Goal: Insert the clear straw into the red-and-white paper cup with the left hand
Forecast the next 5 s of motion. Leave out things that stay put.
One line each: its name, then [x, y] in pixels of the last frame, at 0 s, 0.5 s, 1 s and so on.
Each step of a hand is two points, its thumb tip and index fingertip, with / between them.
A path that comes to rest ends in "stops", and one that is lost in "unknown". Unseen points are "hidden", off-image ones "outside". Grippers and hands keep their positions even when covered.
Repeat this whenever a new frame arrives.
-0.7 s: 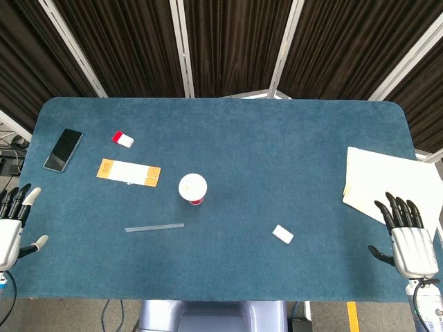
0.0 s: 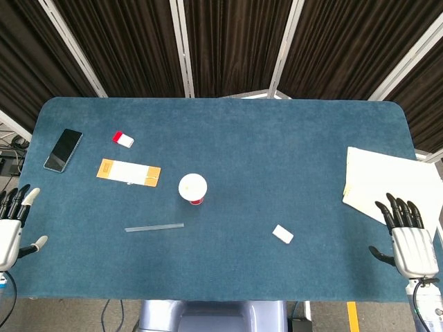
clear straw: [154, 228] [154, 228] [154, 228] [154, 228] [154, 228] [154, 228] [154, 228] [155, 226] [154, 215] [153, 190] [188, 172]
left robot hand: [46, 237]/[38, 190] [51, 237]/[47, 199] [81, 230]/[81, 211] [117, 231]/[119, 216] [137, 230]/[139, 218] [150, 231]/[152, 220] [159, 232]/[161, 223] [160, 230]/[162, 224] [158, 218]/[160, 212] [155, 193]/[156, 185] [189, 174]/[190, 167]

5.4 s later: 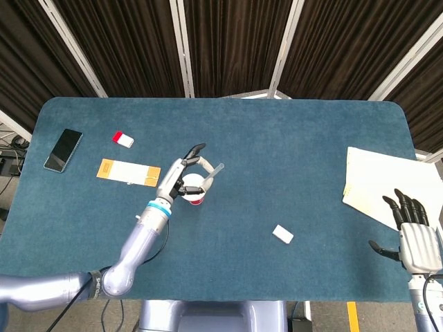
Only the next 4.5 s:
clear straw: [211, 176] [208, 177] [200, 176] [201, 178] [199, 177] [197, 178] [196, 181] [187, 189] stops
left robot hand: [211, 179]/[213, 172] [208, 180]/[209, 173] [200, 179]/[201, 172] [200, 180]/[201, 173] [198, 180]/[199, 173] [197, 181]/[198, 174] [197, 183]/[198, 175] [195, 187]/[197, 173] [183, 186]/[185, 164] [127, 201]/[129, 165]

